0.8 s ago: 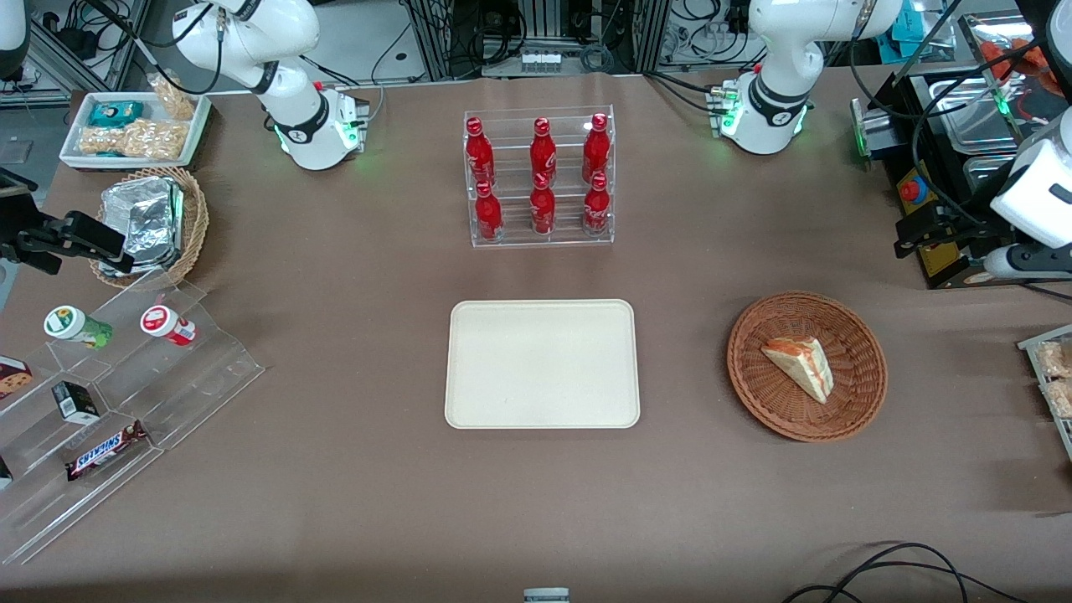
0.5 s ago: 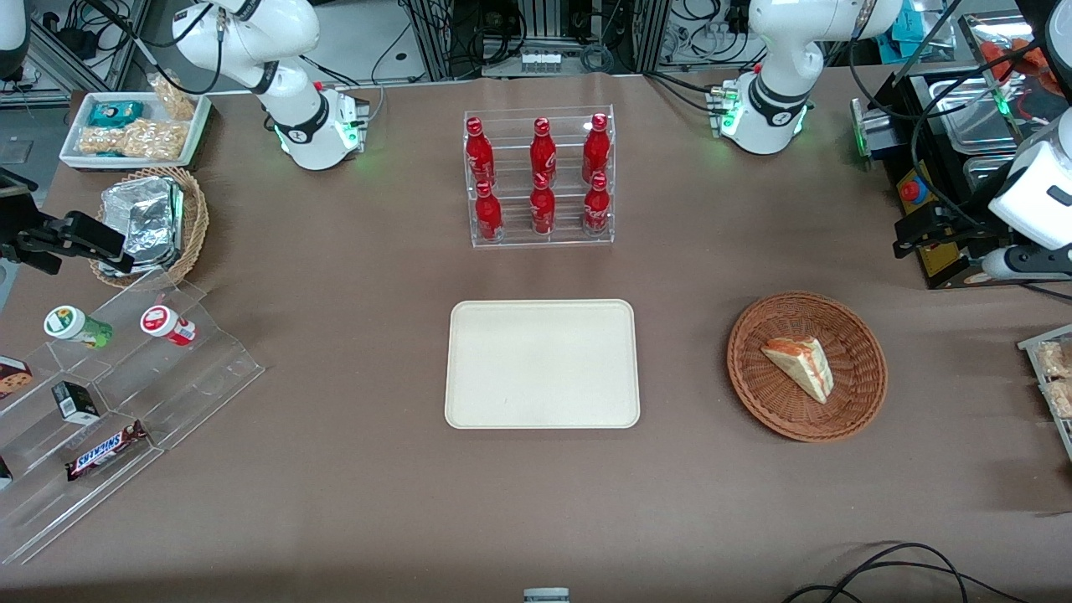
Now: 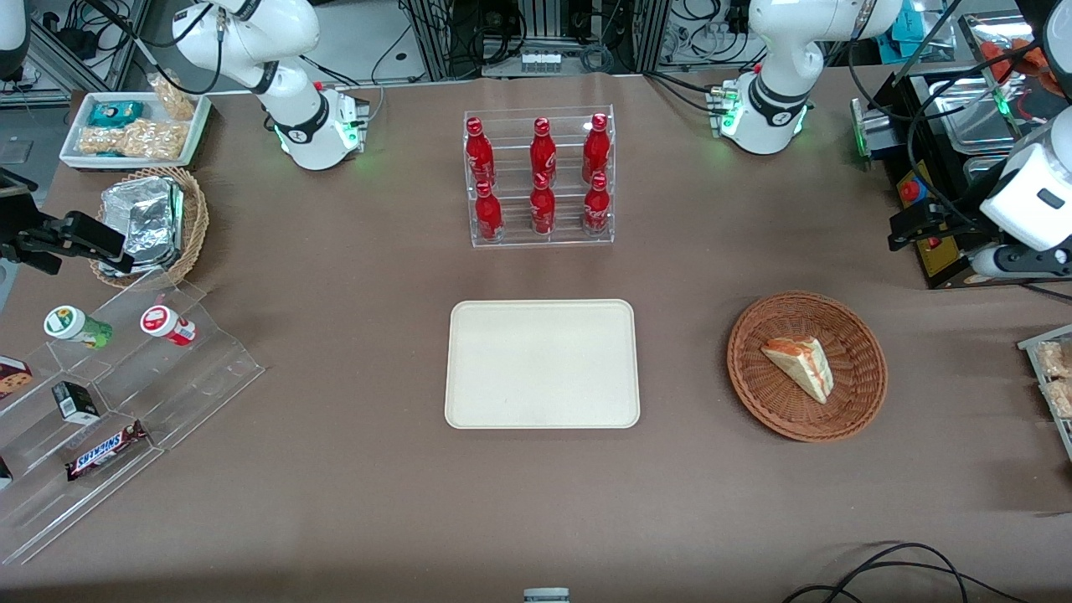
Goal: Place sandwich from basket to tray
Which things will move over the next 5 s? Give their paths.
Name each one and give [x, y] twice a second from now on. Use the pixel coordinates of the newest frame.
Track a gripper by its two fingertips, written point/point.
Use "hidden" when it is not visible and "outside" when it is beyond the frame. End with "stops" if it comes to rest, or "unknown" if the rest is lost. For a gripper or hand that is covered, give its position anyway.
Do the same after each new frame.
triangular sandwich: [802, 363] [802, 363] [802, 363] [802, 363] [801, 363] [798, 353] [710, 366] [598, 386] [552, 383] stops
gripper: [893, 245]/[960, 245] [852, 290]/[911, 288] [818, 336]/[863, 318] [787, 381]/[810, 343] [788, 372]/[805, 345] [802, 346]/[809, 337] [701, 344]/[708, 340] [591, 365]/[598, 363] [549, 363]/[556, 362] [535, 364]/[561, 360] [578, 356]/[630, 344]

